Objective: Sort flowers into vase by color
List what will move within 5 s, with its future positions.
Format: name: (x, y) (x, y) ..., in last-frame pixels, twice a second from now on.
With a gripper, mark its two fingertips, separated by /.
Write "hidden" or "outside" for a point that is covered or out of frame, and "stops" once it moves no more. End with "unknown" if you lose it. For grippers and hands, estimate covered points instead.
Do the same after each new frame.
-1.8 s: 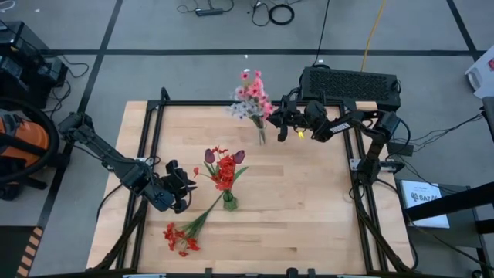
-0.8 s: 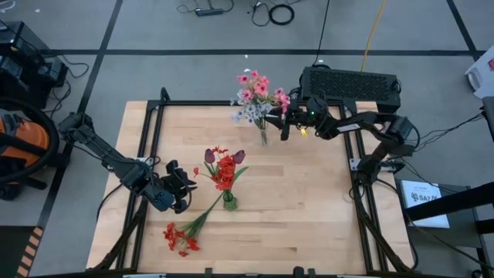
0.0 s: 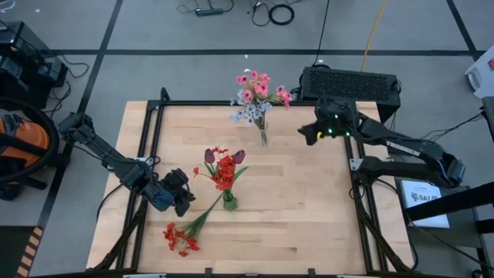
red flower bunch: (189, 230) (189, 230) (189, 230) (185, 234) (183, 252) (204, 246) (230, 236) (244, 234) stops
robot's left gripper: (194, 195)/(196, 198) (193, 212)/(195, 214) (188, 225)/(190, 228) (184, 238)/(184, 239) (177, 256)/(177, 256) (197, 247)/(197, 247) (225, 239)/(225, 239) (242, 234)/(242, 234) (242, 236)/(242, 236) stops
robot's right gripper: (297, 130)/(300, 127) (305, 160)/(307, 159) (300, 176)/(300, 176) (293, 196)/(294, 195) (287, 206)/(287, 205) (294, 214)/(294, 214) (322, 209)/(322, 209) (301, 211)/(301, 210) (282, 221)/(278, 213) (262, 230)/(257, 223) (253, 227)/(251, 224)

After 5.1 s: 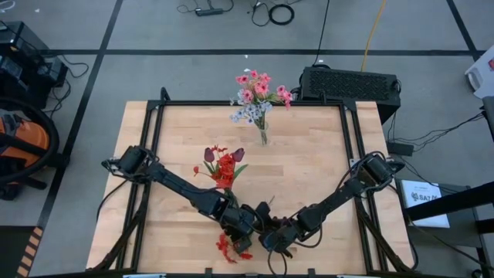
red flower bunch: (244, 236) (245, 236) (246, 237) (248, 237) (250, 237) (255, 235) (266, 223) (270, 209) (273, 198) (287, 182) (284, 179)
robot's left gripper: (244, 239)/(244, 240) (250, 242)/(250, 242) (252, 240)/(252, 241) (253, 240)/(254, 242) (252, 236)/(256, 241) (238, 231)/(242, 237) (229, 225)/(231, 233) (211, 216)/(212, 224) (207, 195)/(206, 202) (209, 181)/(207, 188) (207, 172)/(205, 178)
robot's right gripper: (253, 227)/(252, 224) (255, 226)/(254, 226) (259, 227)/(259, 226) (261, 228)/(261, 228) (261, 228)/(261, 228) (267, 227)/(267, 226) (279, 217)/(279, 217) (290, 210)/(290, 210) (282, 204)/(282, 203) (291, 200)/(291, 200) (282, 191)/(282, 191)

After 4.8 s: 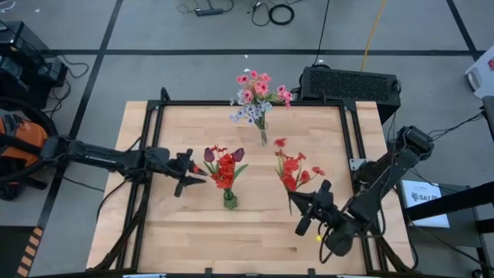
red flower bunch: (294, 171) (270, 189) (250, 192) (235, 187) (229, 186) (226, 188) (225, 187) (228, 186) (231, 185) stops
green vase with tulips and red flowers: (225, 175) (225, 175) (225, 175) (225, 175) (228, 175) (233, 177) stops
robot's right gripper: (290, 192)/(290, 191) (263, 194)/(263, 194) (239, 196)/(239, 196) (228, 193)/(228, 193) (226, 194)/(226, 194) (226, 195)/(226, 195) (228, 196)/(228, 196) (228, 196)/(228, 193) (229, 197)/(230, 191) (236, 198)/(237, 191) (249, 203)/(250, 196)

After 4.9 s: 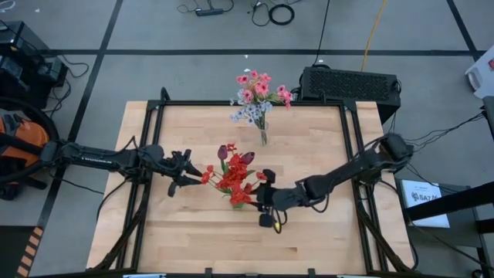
robot's left gripper: (204, 176)/(202, 183) (201, 173)/(198, 179) (193, 166)/(191, 173) (191, 163)/(189, 170) stops
robot's right gripper: (244, 201)/(245, 194) (272, 201)/(273, 195) (283, 205)/(283, 204) (283, 206)/(283, 206) (283, 206)/(283, 206) (282, 199)/(282, 199) (274, 184)/(274, 184) (284, 172)/(284, 172) (291, 163)/(291, 163) (301, 156)/(301, 156) (307, 158)/(307, 158)

